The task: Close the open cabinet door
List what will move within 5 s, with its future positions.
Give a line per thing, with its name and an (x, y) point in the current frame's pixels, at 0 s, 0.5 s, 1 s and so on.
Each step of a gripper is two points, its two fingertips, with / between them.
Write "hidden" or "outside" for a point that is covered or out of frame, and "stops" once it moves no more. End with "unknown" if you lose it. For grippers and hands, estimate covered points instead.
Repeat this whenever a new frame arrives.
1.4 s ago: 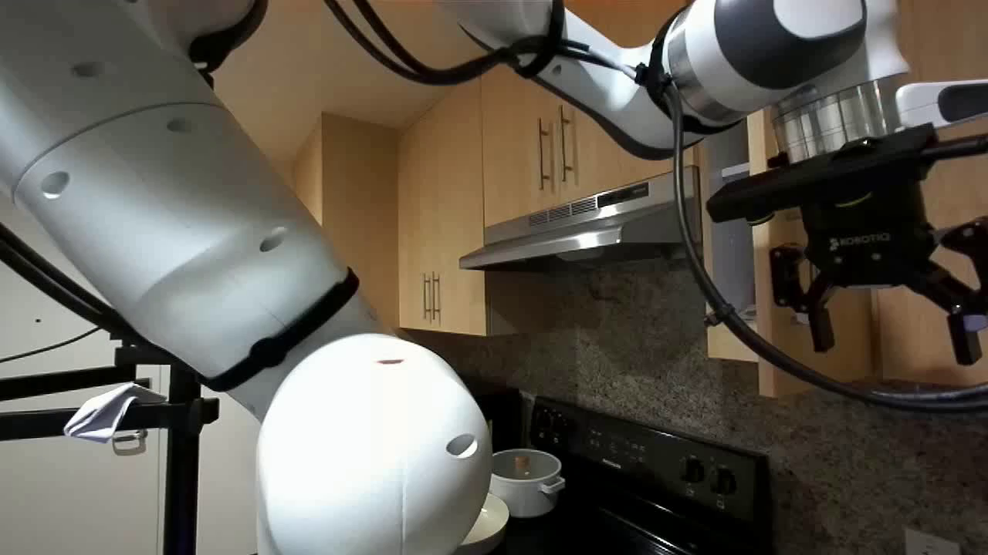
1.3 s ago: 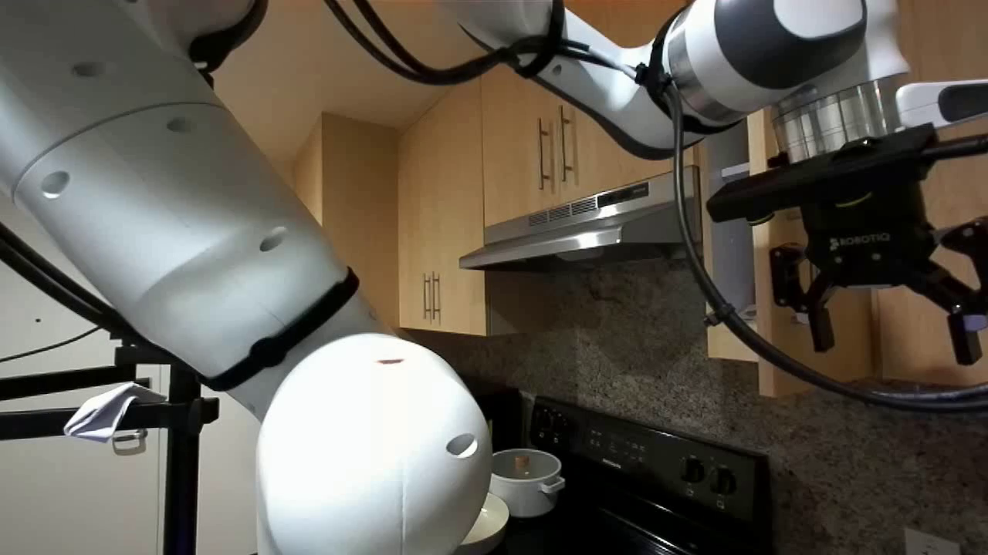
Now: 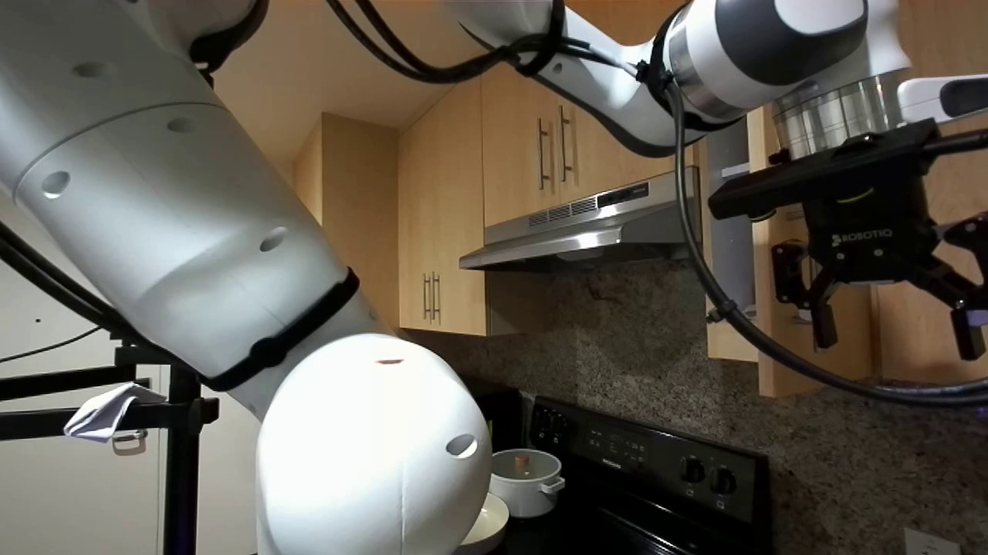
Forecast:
wooden cabinet door with metal handle: (812, 191) (812, 191) (812, 191) (812, 191) (812, 191) (812, 191) (812, 191) (804, 191) (797, 191) (789, 190) (781, 189)
gripper: (968, 358)/(835, 348) outside/(867, 295) outside/(924, 214) outside/(984, 137) outside/(943, 79) (983, 30)/(861, 84) (927, 54)/(825, 99) (900, 62)/(807, 105) (875, 72)/(788, 112) (853, 89)/(772, 126) (824, 104)/(750, 138)

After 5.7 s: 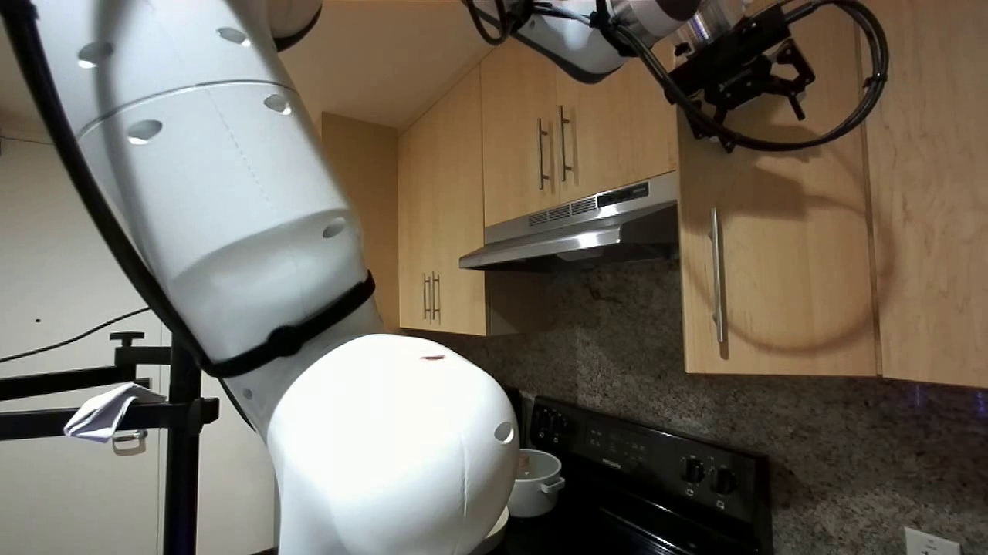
gripper: (798, 119)/(733, 149) (784, 127)/(723, 155) (780, 130)/(721, 158) (775, 133)/(719, 160) (771, 135)/(716, 161) (774, 139)/(720, 166) (778, 144)/(724, 171) (789, 145)/(734, 172) (805, 164)/(747, 189) (824, 183)/(759, 207) (832, 222)/(759, 244)

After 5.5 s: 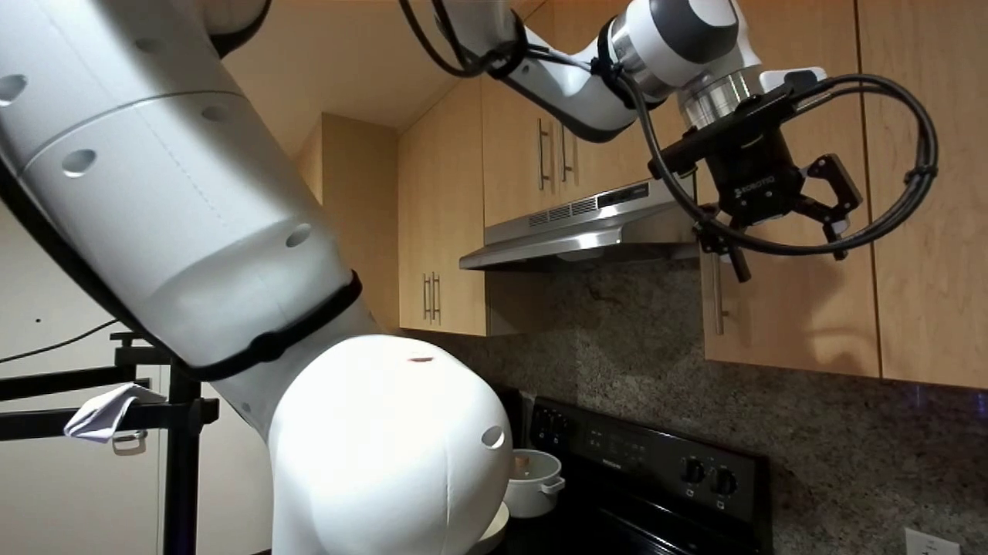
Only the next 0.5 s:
gripper: (839, 259)/(751, 280) (817, 292)/(720, 309)

